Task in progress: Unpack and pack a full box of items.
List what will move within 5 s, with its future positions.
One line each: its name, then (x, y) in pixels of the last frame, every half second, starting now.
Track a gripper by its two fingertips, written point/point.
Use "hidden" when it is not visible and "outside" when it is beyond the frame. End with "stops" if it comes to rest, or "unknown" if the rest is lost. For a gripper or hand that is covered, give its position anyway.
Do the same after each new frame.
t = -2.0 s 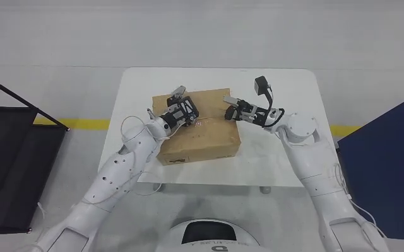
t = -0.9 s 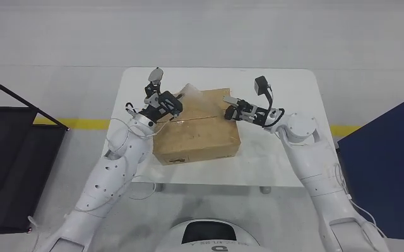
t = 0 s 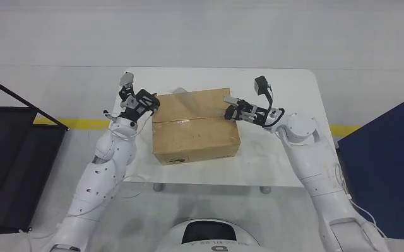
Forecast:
clear tape strip: (197, 103) (197, 103) (203, 102) (209, 102) (212, 103) (212, 103) (213, 103) (211, 103) (206, 101) (199, 100) (192, 103)
robot's left gripper: (126, 73)/(157, 95) (144, 80)/(171, 108) (181, 84)/(196, 116) (182, 69)/(201, 98) (187, 75)/(202, 103) (199, 82)/(210, 112) (202, 84)/(210, 104) (202, 90)/(203, 90) (185, 85)/(190, 92) (166, 81)/(175, 87) (148, 89)/(160, 97)

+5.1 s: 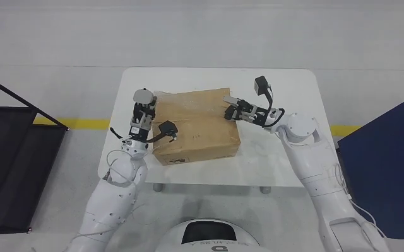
clear tape strip: (191, 104) (191, 105) (192, 106) (193, 107) (192, 107) (190, 106) (190, 111) (190, 113) (190, 115) stops
robot's left gripper: (144, 90)/(156, 98) (127, 97)/(145, 107) (104, 99)/(140, 116) (117, 90)/(144, 113) (142, 87)/(152, 101) (144, 91)/(144, 91) (142, 99)/(142, 100) (142, 103)/(143, 104) (141, 107)/(141, 108) (138, 110)/(138, 110) (139, 112)/(140, 112)
robot's right gripper: (223, 96)/(227, 113) (223, 96)/(227, 113) (223, 96)/(227, 113) (223, 96)/(227, 113) (223, 96)/(227, 113) (223, 96)/(227, 113) (222, 96)/(226, 111) (237, 94)/(234, 106) (232, 94)/(231, 107) (229, 94)/(228, 107) (226, 93)/(227, 106)

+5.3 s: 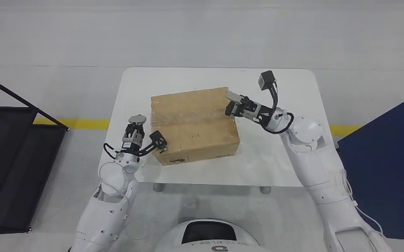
robot's left gripper: (141, 115)/(141, 115) (140, 115)/(141, 115) (144, 115)/(144, 115) (143, 114)/(143, 114) (142, 114)/(142, 114) (112, 108)/(138, 126) (120, 112)/(146, 138) (138, 118)/(156, 143) (138, 118)/(156, 143) (128, 124)/(134, 139) (148, 130)/(144, 126)

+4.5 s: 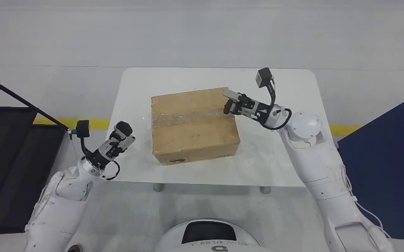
robot's left gripper: (128, 124)/(134, 139) (148, 130)/(144, 126) (148, 124)/(146, 123) (148, 126)/(148, 126) (149, 130)/(142, 125) (148, 127)/(135, 118) (149, 121)/(148, 120) (149, 121)/(149, 120) (150, 122)/(150, 122) (152, 122)/(152, 122) (154, 122)/(154, 122)
robot's right gripper: (222, 90)/(224, 104) (222, 90)/(224, 104) (222, 90)/(224, 104) (222, 90)/(224, 104) (222, 90)/(224, 104) (222, 90)/(224, 104) (222, 90)/(224, 104) (222, 90)/(224, 104) (222, 91)/(223, 105) (223, 88)/(221, 105) (214, 92)/(222, 112)

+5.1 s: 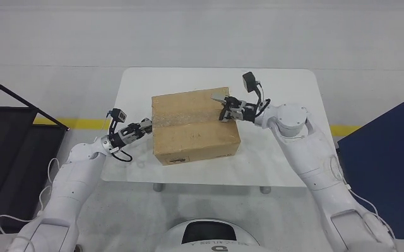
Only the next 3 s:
robot's right gripper: (210, 94)/(220, 113) (194, 94)/(208, 116) (171, 99)/(190, 118) (151, 101)/(175, 119) (135, 105)/(163, 121) (125, 111)/(155, 125) (137, 78)/(154, 102)

